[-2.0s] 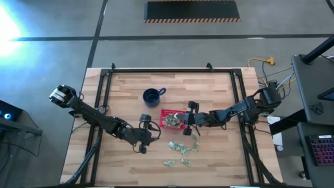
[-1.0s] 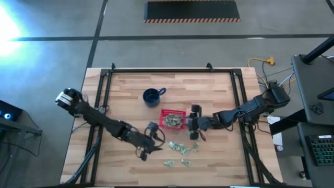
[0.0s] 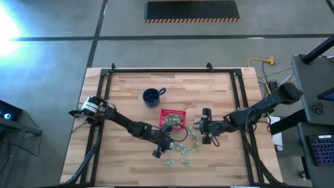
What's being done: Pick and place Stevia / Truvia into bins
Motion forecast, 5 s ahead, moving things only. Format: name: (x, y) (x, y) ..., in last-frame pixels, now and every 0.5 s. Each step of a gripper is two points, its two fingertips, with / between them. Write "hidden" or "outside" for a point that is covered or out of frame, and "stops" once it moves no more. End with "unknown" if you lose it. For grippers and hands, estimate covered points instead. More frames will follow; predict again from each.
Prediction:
green sweetener packet: (172, 145) (172, 145) (172, 146) (172, 146) (173, 146) (174, 124) (174, 119) stops
green sweetener packet: (189, 131) (189, 131) (189, 131) (189, 131) (189, 131) (189, 131) (189, 131) (190, 131) (190, 131) (192, 126) (193, 121)
robot's left gripper: (173, 143)/(171, 148) (173, 143)/(171, 148) (173, 143)/(171, 148) (173, 145)/(171, 147) (171, 147)/(171, 147) (173, 125)/(173, 125) (170, 112)/(170, 114) (168, 118)/(169, 124) (160, 142)/(158, 149) (153, 144)/(152, 151) (152, 144)/(151, 150)
robot's right gripper: (194, 127)/(194, 124) (194, 127)/(194, 124) (194, 127)/(194, 125) (194, 127)/(194, 125) (194, 127)/(194, 125) (194, 127)/(195, 125) (196, 130)/(197, 127) (190, 131)/(191, 126) (189, 129)/(190, 124) (190, 129)/(190, 128) (193, 119)/(193, 119)

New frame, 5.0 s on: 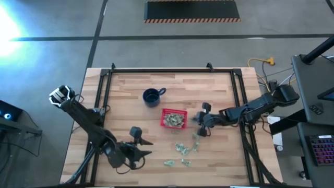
green sweetener packet: (193, 121) (183, 118) (179, 117) (178, 118) (177, 117) (176, 116) stops
green sweetener packet: (195, 136) (195, 136) hidden hidden hidden hidden (181, 134) (179, 134) (176, 134) (175, 132) (175, 126)
robot's left gripper: (152, 144)/(151, 150) (159, 144)/(158, 150) (162, 144)/(161, 150) (163, 142)/(162, 148) stops
robot's right gripper: (193, 119)/(193, 119) (186, 114)/(186, 114) (178, 113)/(179, 113) (180, 126)/(180, 122) (181, 135)/(180, 132) (179, 129)/(179, 126) (181, 136)/(180, 133) (180, 134)/(179, 132) (179, 133)/(179, 132) (179, 134)/(179, 134) (179, 120)/(179, 120)

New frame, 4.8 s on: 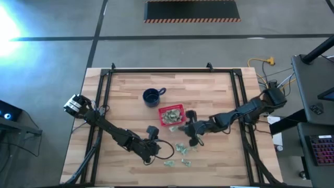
green sweetener packet: (174, 129) (175, 122) (175, 118) stops
green sweetener packet: (177, 147) (177, 147) (177, 147) (177, 147) (177, 147) (178, 147) (177, 145) (174, 133) (171, 119) (170, 118) (170, 116)
robot's left gripper: (162, 141)/(161, 147) (162, 141)/(161, 146) (162, 141)/(161, 146) (164, 141)/(163, 147) (175, 141)/(173, 147) (178, 141)/(176, 147) (175, 144)/(175, 144) (170, 127)/(170, 127) (167, 116)/(167, 116) (166, 111)/(166, 113) (165, 114)/(166, 119)
robot's right gripper: (179, 128)/(179, 128) (180, 116)/(180, 115) (187, 129)/(187, 125) (193, 135)/(193, 132) (197, 139)/(197, 136) (196, 139)/(196, 136) (196, 138)/(196, 136) (197, 137)/(197, 135) (197, 137)/(197, 135) (196, 138)/(196, 135) (194, 139)/(193, 136)

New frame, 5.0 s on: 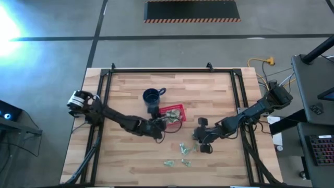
green sweetener packet: (196, 137) (196, 137) (196, 137) (195, 136) (190, 132) (181, 119) (177, 113) stops
robot's left gripper: (165, 114)/(166, 119) (163, 122)/(163, 127) (156, 131)/(156, 138) (155, 132)/(155, 139) (155, 132)/(155, 139) (154, 132)/(154, 138) (154, 133)/(154, 139) (157, 147)/(156, 152) (164, 161)/(162, 166) (166, 160)/(165, 166) (167, 162)/(166, 167)
robot's right gripper: (194, 139)/(193, 136) (194, 137)/(194, 132) (193, 136)/(194, 131) (193, 135)/(193, 132) (189, 133)/(189, 133) (177, 113)/(177, 113) (176, 112)/(176, 111) (176, 116)/(177, 111) (180, 130)/(180, 125) (185, 133)/(185, 129) (185, 133)/(185, 129)

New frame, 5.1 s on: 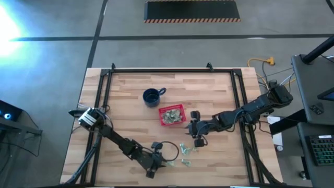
green sweetener packet: (170, 163) (166, 157) (167, 130) (168, 114) stops
green sweetener packet: (186, 151) (186, 151) (186, 151) (186, 151) (186, 151) (186, 150) (185, 147) (183, 143) (182, 138) (180, 130) (178, 121)
robot's left gripper: (166, 162)/(165, 166) (163, 158)/(163, 159) (164, 125)/(164, 125) (165, 113)/(165, 113) (165, 112)/(165, 116) (162, 120)/(163, 125) (161, 126)/(161, 132) (159, 131)/(158, 137) stops
robot's right gripper: (186, 133)/(185, 129) (189, 133)/(189, 129) (191, 133)/(191, 129) (189, 142)/(189, 138) (188, 150)/(187, 146) (188, 151)/(186, 147) (188, 150)/(187, 147) (188, 149)/(188, 149) (183, 125)/(183, 125) (180, 110)/(180, 109) (179, 113)/(179, 110)

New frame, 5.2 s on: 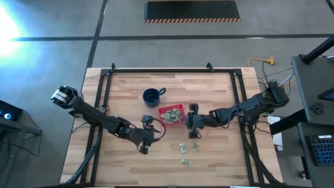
green sweetener packet: (196, 147) (196, 146) (197, 145) (197, 144) (196, 143) (196, 142) (196, 142) (197, 142) (191, 129) (184, 117) (178, 112)
robot's right gripper: (181, 121)/(182, 117) (194, 144)/(193, 141) (198, 143)/(197, 141) (198, 143)/(198, 141) (195, 139)/(195, 139) (193, 139)/(193, 139) (194, 139)/(194, 135) (195, 140)/(195, 137) (192, 135)/(192, 135) (182, 108)/(182, 108) (180, 108)/(180, 106)

